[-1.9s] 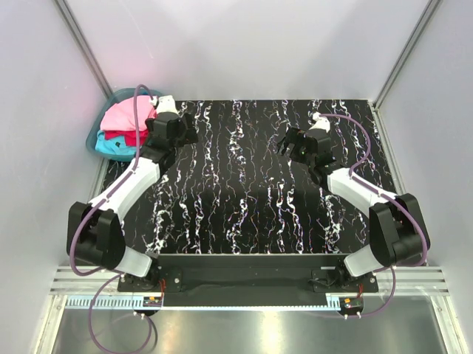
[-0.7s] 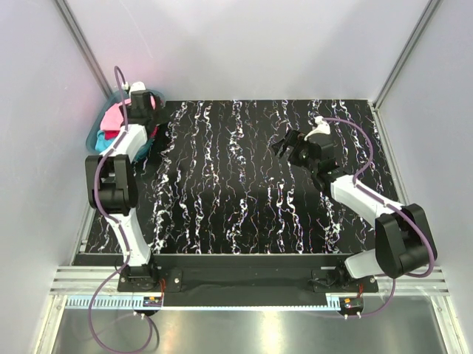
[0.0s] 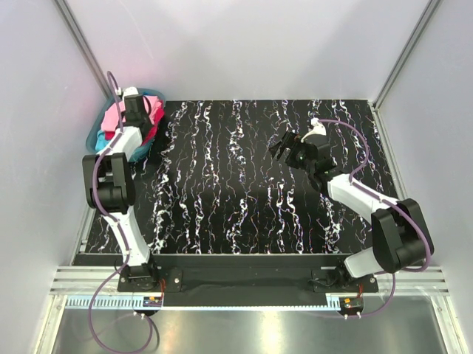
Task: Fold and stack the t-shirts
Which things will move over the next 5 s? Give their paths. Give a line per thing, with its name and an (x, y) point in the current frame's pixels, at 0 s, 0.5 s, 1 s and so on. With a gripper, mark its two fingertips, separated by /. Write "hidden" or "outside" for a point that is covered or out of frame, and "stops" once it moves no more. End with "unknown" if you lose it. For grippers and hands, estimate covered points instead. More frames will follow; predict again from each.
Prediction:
pink t-shirt: (131, 114) (140, 112) (202, 129) (245, 158) (248, 165) (245, 164) stops
robot's left gripper: (143, 126)/(143, 126) (164, 105)/(164, 105) (214, 97)/(214, 97) (234, 128)/(234, 128) (226, 145)/(245, 147) (217, 156)/(237, 156) (219, 185)/(237, 186) (222, 185)/(240, 186) (226, 179)/(235, 180) (222, 175)/(230, 176) (204, 181)/(215, 181)
robot's right gripper: (271, 150)/(289, 156) (270, 151)/(289, 157) (273, 148)/(293, 154) (317, 136)/(335, 149) (306, 139)/(323, 152) (286, 157)/(304, 167) (282, 161)/(299, 171) (279, 162)/(296, 171) stops

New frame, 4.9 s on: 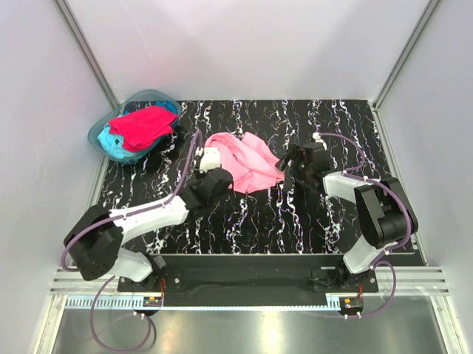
robot's left gripper: (207, 178)/(215, 178) (208, 186)/(224, 184) (214, 180)/(228, 177) (222, 180)/(233, 177) (221, 188)/(234, 186) (222, 186)/(235, 184) (225, 179)/(238, 177) (224, 179)/(237, 177) (226, 182)/(237, 180) (229, 183)/(231, 183) (222, 173)/(224, 173)

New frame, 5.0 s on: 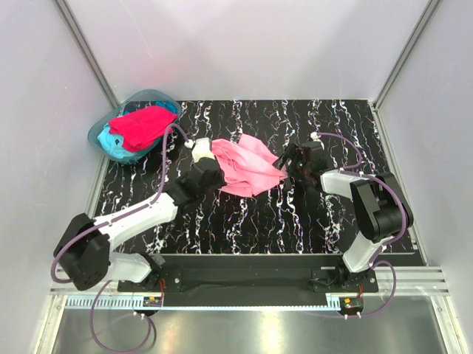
pink t-shirt: (243, 166) (240, 170) (239, 170) (239, 170) (239, 170) (237, 170) (235, 171) stops
robot's left gripper: (221, 173)/(223, 173) (214, 178)/(214, 178) (197, 193)/(215, 191) (191, 190)/(207, 187) (200, 193)/(207, 192) (200, 192)/(200, 192) (188, 191)/(188, 191) (186, 188)/(186, 188) stops
robot's right gripper: (274, 164)/(291, 174) (274, 164)/(290, 173) (274, 163)/(290, 173) (274, 164)/(290, 173) (274, 164)/(290, 173) (278, 172)/(294, 183) (269, 187)/(284, 198) (248, 175)/(261, 186) (250, 186)/(259, 193) (253, 187)/(261, 192) (251, 185)/(256, 188)

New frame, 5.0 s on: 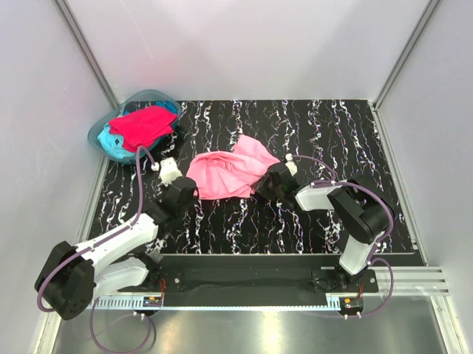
pink t-shirt: (232, 170) (233, 172) (237, 182) (240, 185) (250, 175) (258, 169) (273, 162) (291, 160) (284, 148) (276, 152) (262, 164)
robot's left gripper: (185, 187)/(185, 187) (182, 188)/(182, 188) (166, 190)/(166, 190) (166, 191)/(166, 191) (183, 165)/(183, 165) (186, 153)/(186, 153) (166, 128)/(166, 128) (165, 122)/(165, 122) (152, 108)/(152, 108) (134, 105)/(134, 105) (131, 90)/(131, 90)
robot's right gripper: (253, 186)/(256, 189) (272, 181)/(272, 181) (304, 169)/(304, 169) (317, 153)/(317, 153) (332, 136)/(332, 136) (359, 120)/(359, 120) (393, 94)/(393, 94) (399, 87)/(399, 87) (424, 59)/(424, 59) (429, 76)/(429, 76) (383, 73)/(383, 73)

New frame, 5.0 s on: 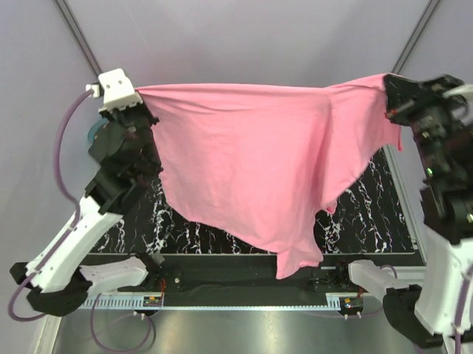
pink t-shirt: (262, 164) (258, 164) (253, 164) (248, 164) stops
robot's left gripper: (130, 92)/(130, 92) (167, 106)/(167, 106) (174, 116)/(174, 116) (175, 108)/(179, 108) (166, 110)/(187, 106) (167, 135)/(188, 128) (172, 184)/(191, 175) (165, 203)/(183, 192) (161, 209)/(178, 196) (160, 202)/(175, 189) (166, 195)/(180, 182)
robot's right gripper: (389, 74)/(389, 74) (325, 103)/(325, 103) (309, 116)/(309, 116) (299, 86)/(300, 86) (292, 89)/(304, 95) (302, 110)/(315, 118) (313, 169)/(325, 180) (310, 197)/(321, 209) (311, 209)/(321, 223) (312, 214)/(323, 228) (310, 213)/(320, 228)

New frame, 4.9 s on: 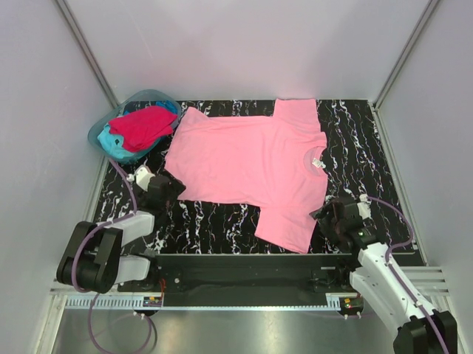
robot's left gripper: (166, 195)/(180, 182) (167, 195)/(181, 182) (169, 194)/(181, 185) (175, 194)/(176, 194) (180, 199)/(180, 199) (172, 207)/(172, 207) (174, 219)/(174, 219) (174, 216)/(174, 216) (174, 215)/(174, 215) (176, 211)/(176, 211) (182, 208)/(182, 208)
robot's right gripper: (311, 214)/(321, 229) (306, 208)/(315, 222) (307, 210)/(309, 214) (311, 211)/(311, 211) (322, 209)/(322, 209) (333, 205)/(333, 205) (331, 205)/(335, 212) (328, 202)/(335, 216) (320, 218)/(328, 233) (313, 222)/(321, 239) (305, 222)/(311, 238)

